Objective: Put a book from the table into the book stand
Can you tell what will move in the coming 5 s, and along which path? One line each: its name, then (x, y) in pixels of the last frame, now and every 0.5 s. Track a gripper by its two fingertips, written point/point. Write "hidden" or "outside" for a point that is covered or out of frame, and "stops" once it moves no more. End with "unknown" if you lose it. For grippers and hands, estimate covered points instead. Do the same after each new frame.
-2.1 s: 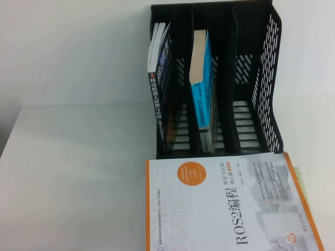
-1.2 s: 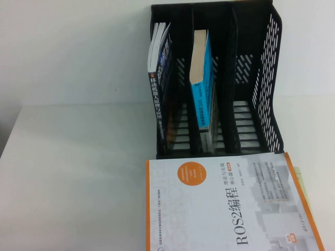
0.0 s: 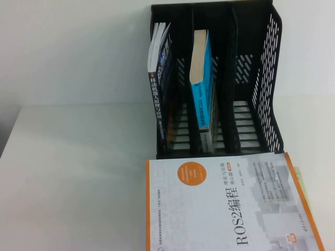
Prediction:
white and orange ROS2 book: (226, 213) (226, 213) (226, 213) (226, 213) (226, 213) (226, 213) (226, 213) (226, 213) (224, 213) (221, 213) (216, 213)
robot's left gripper: outside outside outside outside (15, 174)/(15, 174) (84, 195)/(84, 195) (109, 188)/(109, 188) (125, 181)/(125, 181) (127, 177)/(127, 177) (128, 174)/(128, 174) (129, 161)/(137, 150)
robot's right gripper: outside outside outside outside outside outside (306, 214)/(306, 214) (307, 181)/(307, 181) (312, 199)/(312, 199) (303, 201)/(303, 201) (298, 198)/(298, 198)

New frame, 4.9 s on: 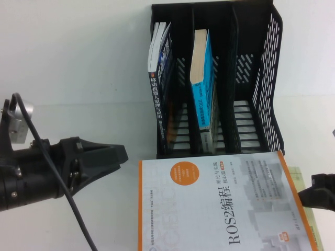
white and orange ROS2 book: (219, 213) (206, 213) (195, 213) (190, 213) (184, 213) (177, 214) (172, 214) (171, 212) (163, 198) (148, 126) (167, 63)
robot's left gripper: (130, 162)/(135, 155) (108, 170)/(120, 155) (109, 191)/(118, 174) (113, 205)/(124, 181) (117, 213)/(127, 190) (118, 212)/(127, 188) (130, 225)/(139, 203) (147, 220)/(149, 215) (140, 206)/(142, 203) (124, 129)/(127, 125) (167, 30)/(171, 25)
robot's right gripper: (299, 198)/(299, 198) (277, 198)/(277, 198) (276, 198)/(276, 198) (272, 199)/(272, 199) (261, 200)/(261, 200) (254, 201)/(254, 201) (253, 200)/(253, 200) (252, 200)/(252, 200) (266, 198)/(266, 198) (312, 161)/(312, 161) outside

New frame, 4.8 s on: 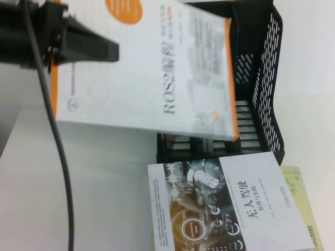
white and orange ROS2 book: (147, 64) (199, 62) (225, 62) (232, 61) (235, 66) (241, 76) (251, 78) (263, 77) stops
robot's left gripper: (127, 58)/(130, 54) (211, 35)/(216, 31) (217, 55)/(222, 51) (228, 64)/(234, 61) (233, 71)/(239, 68) (242, 87)/(248, 84) (259, 54)/(284, 46) (257, 3)/(263, 4) outside (109, 16)/(109, 16) (104, 115)/(104, 115)

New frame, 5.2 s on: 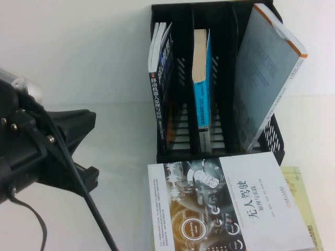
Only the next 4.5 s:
robot's left gripper: (105, 118)/(105, 119) (105, 118)/(106, 118) (90, 181)/(91, 181) outside outside outside outside stops

